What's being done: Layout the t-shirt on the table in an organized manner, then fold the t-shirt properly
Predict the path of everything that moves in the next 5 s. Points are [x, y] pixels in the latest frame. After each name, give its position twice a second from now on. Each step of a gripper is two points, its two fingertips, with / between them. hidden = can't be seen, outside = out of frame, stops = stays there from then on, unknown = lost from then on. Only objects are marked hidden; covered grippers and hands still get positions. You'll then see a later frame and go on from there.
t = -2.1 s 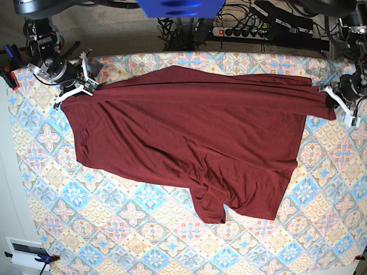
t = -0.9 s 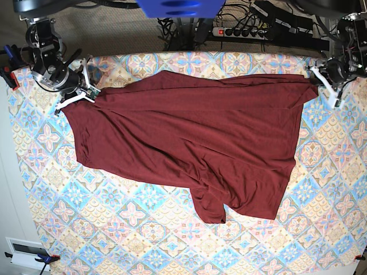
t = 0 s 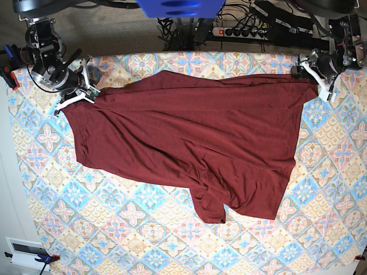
dark red t-shirt: [197, 136] [197, 136] [197, 136] [197, 136] [197, 135] [203, 133] [205, 144] [203, 146] stops
robot's left gripper: [303, 76]/[290, 74] [304, 70]/[293, 73] [302, 72]/[292, 77] [294, 80]/[290, 84] [297, 77]/[296, 77] [332, 89]/[331, 90] [331, 123]/[330, 123] [312, 146]/[312, 146] [294, 136]/[294, 136] [307, 130]/[300, 132] [305, 129]/[296, 131]
robot's right gripper: [86, 97]/[86, 98] [87, 97]/[86, 98] [86, 97]/[86, 98] [86, 97]/[86, 98] [87, 99]/[87, 99] [101, 94]/[100, 95] [95, 103]/[94, 104] [89, 97]/[88, 98] [93, 114]/[93, 115] [90, 105]/[88, 109] [82, 112]/[78, 118]

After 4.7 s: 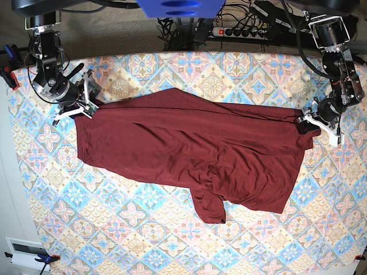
robot's left gripper: [308, 130]/[298, 132] [305, 129]/[296, 132] [305, 130]/[296, 132] [304, 126]/[295, 129] [304, 125]/[295, 127] [303, 123]/[294, 125] [298, 113]/[289, 114] [294, 110]/[287, 114] [281, 122]/[275, 127] [278, 123]/[277, 124] [285, 123]/[285, 123]
robot's right gripper: [87, 107]/[83, 113] [82, 108]/[78, 113] [80, 98]/[78, 101] [78, 116]/[77, 117] [71, 136]/[70, 136] [80, 131]/[75, 136] [80, 128]/[76, 134] [87, 124]/[83, 130] [89, 126]/[84, 132] [73, 116]/[67, 120] [65, 121]/[59, 122]

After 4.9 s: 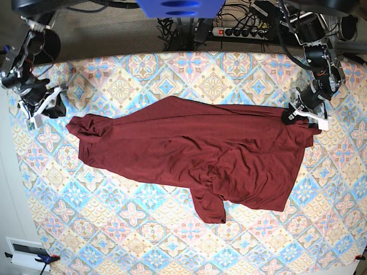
dark red t-shirt: [206, 151] [206, 151] [206, 151] [206, 151] [208, 148] [209, 146] [210, 139] [210, 126] [209, 113] [208, 109] [206, 108]
robot's left gripper: [285, 123]/[285, 124] [285, 122]/[285, 123] [285, 122]/[285, 123] [286, 122]/[285, 123] [286, 122]/[285, 123] [296, 122]/[295, 122] [303, 114]/[302, 115] [322, 98]/[322, 98] [317, 87]/[316, 87] [307, 82]/[304, 84] [321, 86]/[319, 88]
robot's right gripper: [65, 111]/[59, 113] [72, 115]/[66, 114] [82, 110]/[75, 109] [86, 120]/[79, 118] [91, 123]/[86, 121] [86, 127]/[86, 127] [77, 102]/[77, 102] [82, 75]/[81, 75] [82, 66]/[81, 66] [82, 66]/[79, 66] [71, 68]/[67, 67]

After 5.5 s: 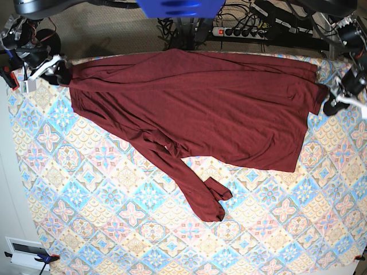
dark red t-shirt: [204, 107] [204, 107] [204, 107] [204, 107] [211, 111] [214, 113] [214, 113] [212, 115] [212, 118] [211, 119] [213, 109]
robot's left gripper: [327, 111]/[324, 113] [312, 162]/[302, 166] [309, 162]/[301, 168] [278, 167]/[273, 168] [310, 173]/[310, 173] [319, 171]/[319, 171] [319, 172]/[319, 173] [319, 172]/[318, 173] [324, 171]/[323, 171] [341, 160]/[341, 160] [337, 136]/[336, 136]
robot's right gripper: [70, 77]/[62, 78] [63, 98]/[55, 99] [64, 102]/[55, 103] [66, 105]/[58, 106] [89, 128]/[79, 133] [116, 140]/[107, 147] [126, 135]/[119, 141] [122, 139]/[122, 139] [109, 160]/[109, 160] [93, 149]/[93, 149] [100, 124]/[100, 124]

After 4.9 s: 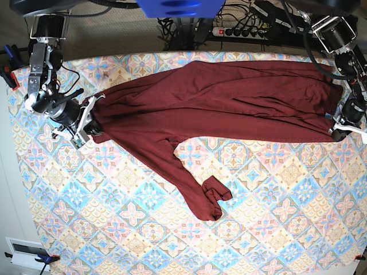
robot's left gripper: [336, 142]/[335, 142] [346, 120]/[346, 120] [338, 109]/[333, 112] [338, 113]/[329, 119] [338, 115]/[329, 120] [339, 122]/[331, 128] [339, 124]/[331, 130] [339, 122]/[331, 128] [336, 121]/[328, 127] stops
robot's right gripper: [100, 129]/[100, 129] [96, 111]/[96, 111] [101, 115]/[99, 116] [108, 146]/[100, 154] [113, 134]/[105, 139] [110, 137]/[109, 138] [85, 125]/[83, 126] [87, 118]/[81, 123] [124, 115]/[118, 121] [120, 125]/[114, 130] [128, 114]/[122, 120]

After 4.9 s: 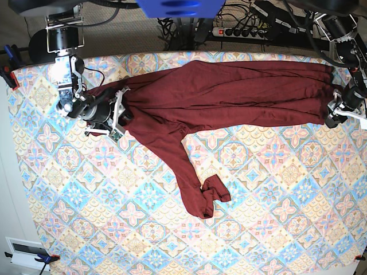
robot's left gripper: [336, 122]/[328, 127] [336, 122]/[328, 127] [336, 122]/[328, 127] [336, 121]/[327, 127] [336, 116]/[332, 119] [341, 120]/[337, 122] [337, 125]/[333, 127] [329, 121]/[326, 123] stops
robot's right gripper: [127, 115]/[121, 121] [128, 112]/[122, 118] [137, 99]/[137, 99] [120, 91]/[120, 92] [121, 90]/[120, 91] [121, 88]/[120, 89] [126, 111]/[117, 120] [156, 151]/[148, 158] [179, 147]/[171, 154] [176, 158]/[168, 164] [176, 161]/[168, 167]

